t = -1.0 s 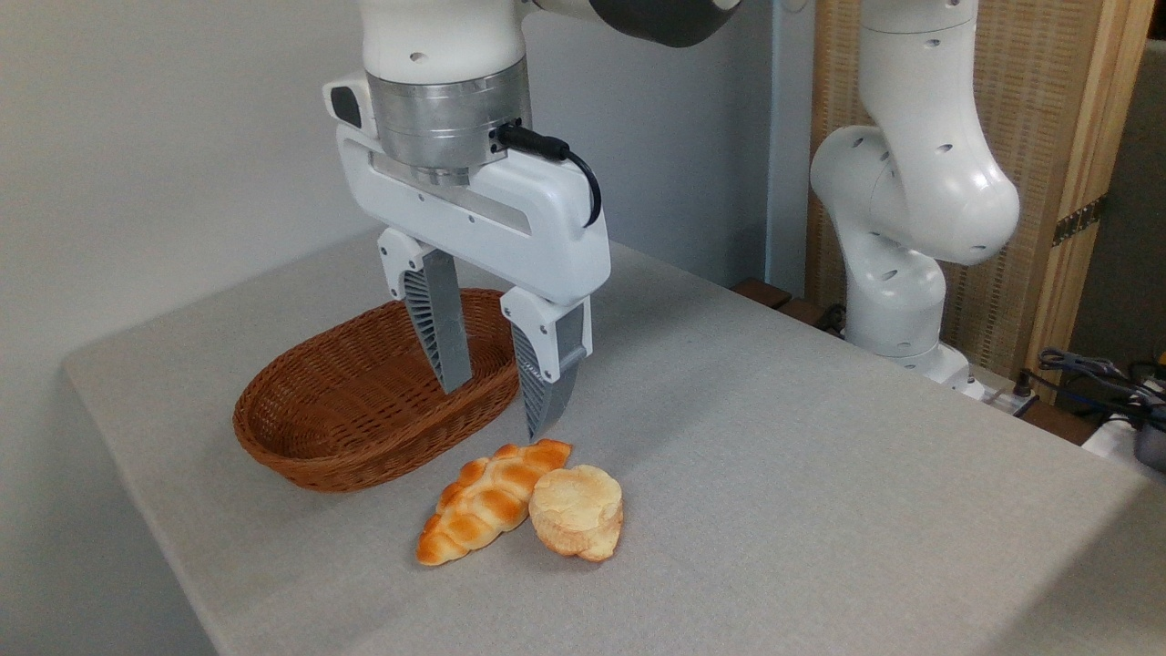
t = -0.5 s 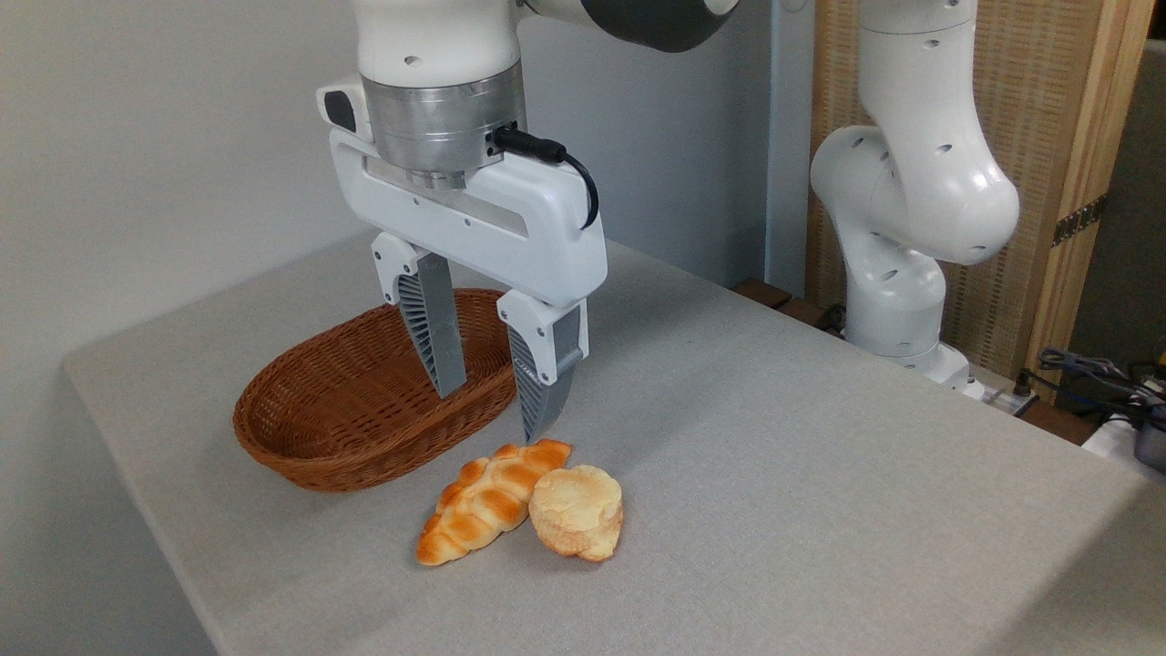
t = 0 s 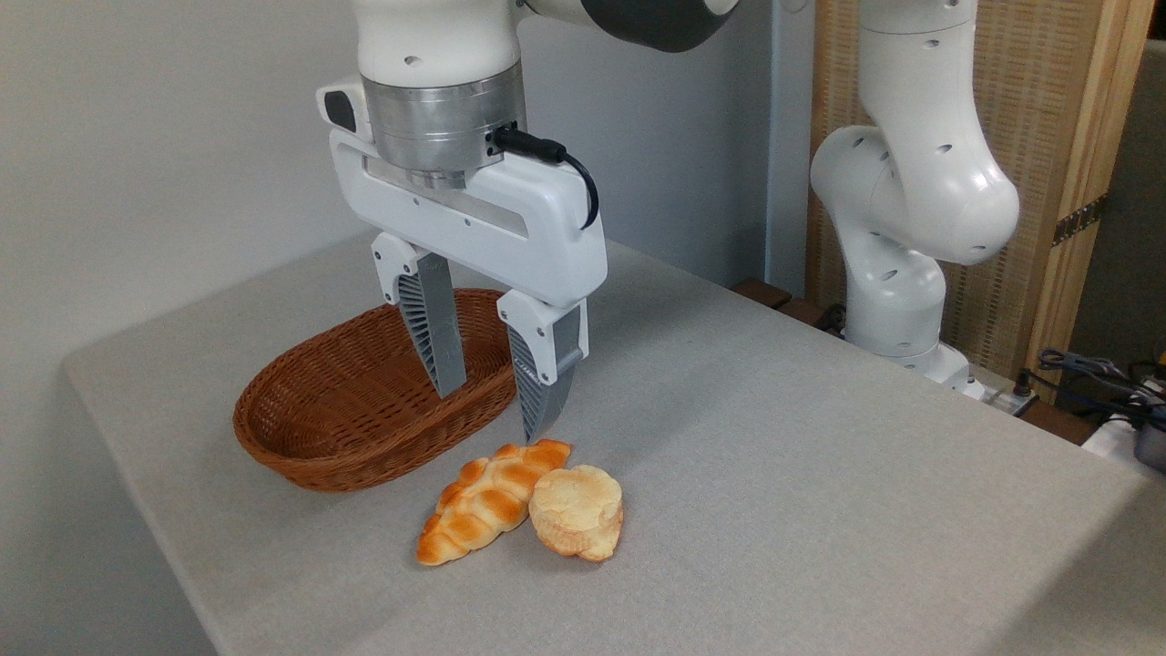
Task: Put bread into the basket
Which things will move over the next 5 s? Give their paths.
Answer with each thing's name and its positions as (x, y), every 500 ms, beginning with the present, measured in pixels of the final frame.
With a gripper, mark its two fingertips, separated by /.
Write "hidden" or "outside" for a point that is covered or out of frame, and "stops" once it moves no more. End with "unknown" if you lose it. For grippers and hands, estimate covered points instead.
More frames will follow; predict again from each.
robot gripper: (450, 394)/(532, 443) (450, 394)/(532, 443) (449, 394)/(529, 443) (447, 393)/(525, 442) (442, 387)/(514, 436) (452, 395)/(517, 443) (513, 444)/(578, 496) (524, 480)/(589, 535) (530, 483)/(590, 539) (537, 487)/(590, 538) (544, 490)/(589, 537)

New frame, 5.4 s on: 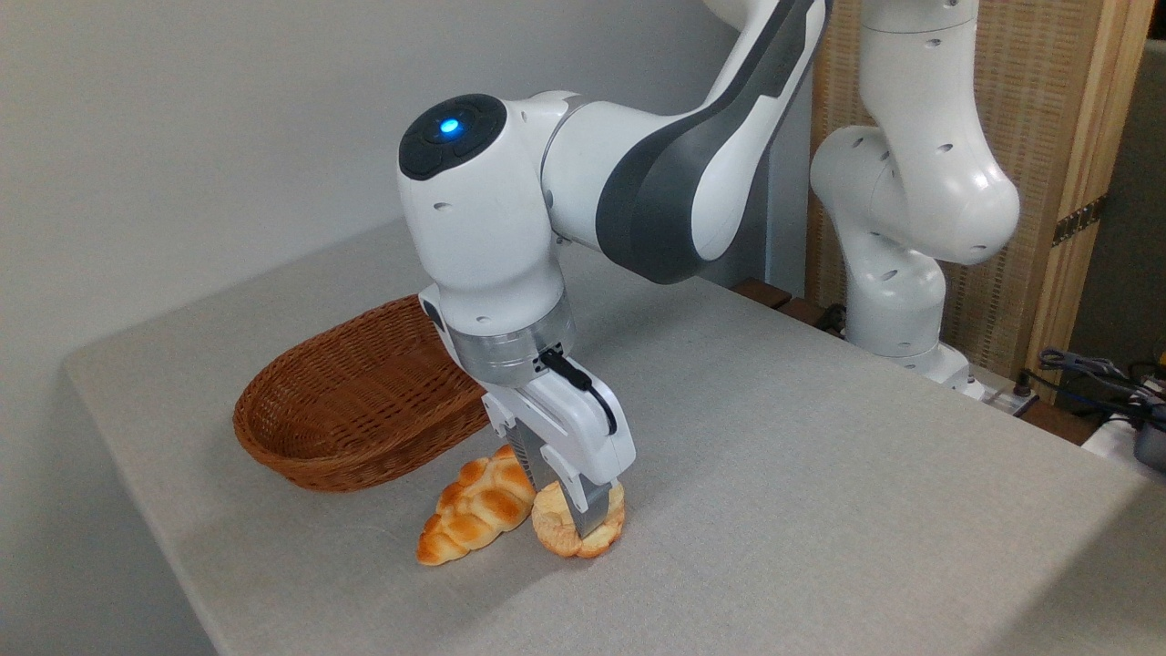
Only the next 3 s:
round pale bread bun: (578, 514) (506, 449) (429, 382) (373, 339) (379, 401) stops
robot gripper: (550, 492)/(588, 536) (481, 425)/(517, 467) (406, 359)/(439, 398) (353, 321)/(383, 354) (350, 328)/(390, 374) (330, 319)/(375, 368) (351, 357)/(408, 405)

